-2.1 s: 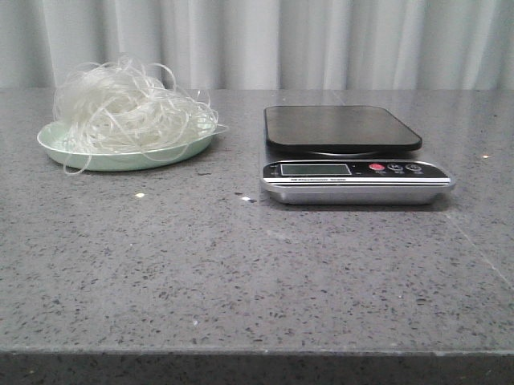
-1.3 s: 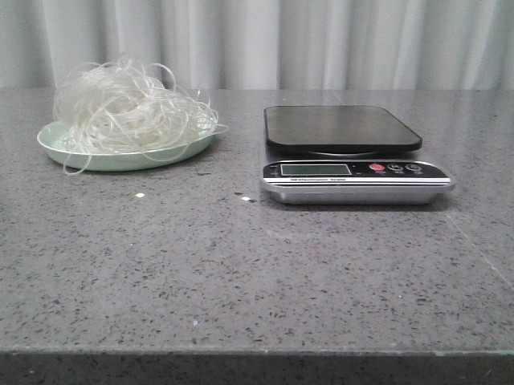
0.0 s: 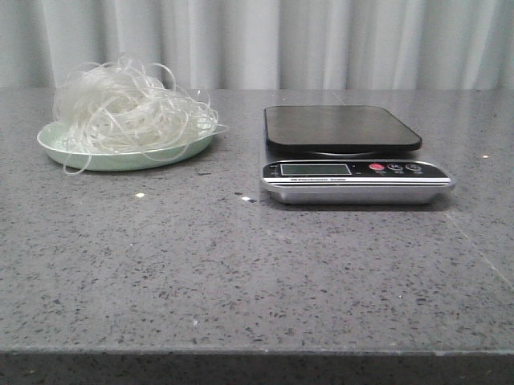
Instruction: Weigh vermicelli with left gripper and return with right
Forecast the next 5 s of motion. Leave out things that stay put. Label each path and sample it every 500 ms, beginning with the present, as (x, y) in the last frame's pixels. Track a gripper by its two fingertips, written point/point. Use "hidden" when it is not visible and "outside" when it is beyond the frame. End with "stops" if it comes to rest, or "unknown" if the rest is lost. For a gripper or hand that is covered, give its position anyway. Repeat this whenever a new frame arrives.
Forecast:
white vermicelli bundle: (130, 113) (130, 113) (130, 113) (130, 113) (133, 99) (139, 64) (145, 30) (263, 16) (353, 51) (352, 95) (353, 98)
left gripper: outside outside outside (46, 36)/(61, 20) (76, 87)/(90, 50) outside outside outside outside (326, 61)/(337, 46) (303, 65)/(314, 48)

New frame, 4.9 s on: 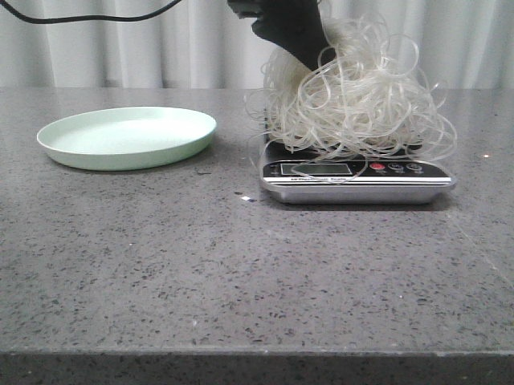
white vermicelli bundle: (353, 98) (351, 99) (349, 100) (347, 101) (347, 101) (347, 101) (347, 101) (347, 101) (347, 101) (346, 104) (340, 100)
left gripper: (325, 67)/(337, 51) (211, 56)/(217, 33) (96, 46)/(96, 15) (5, 37)/(0, 0) outside outside outside outside outside outside outside
right gripper: outside outside outside outside outside outside outside outside outside (302, 82)/(364, 65) (303, 111)/(353, 90)

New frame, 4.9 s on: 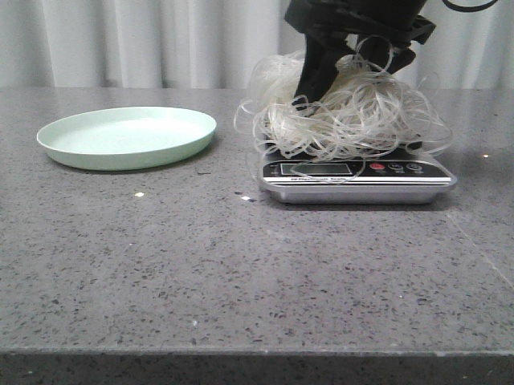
white vermicelli bundle: (342, 109) (330, 62) (281, 27) (174, 9) (140, 89) (136, 97) (131, 103) (125, 110) stops
right gripper: (303, 111)/(353, 90) outside outside outside (109, 47)/(149, 43) (108, 60)/(150, 55) (98, 62)/(156, 59) (150, 10)/(198, 19) outside outside outside

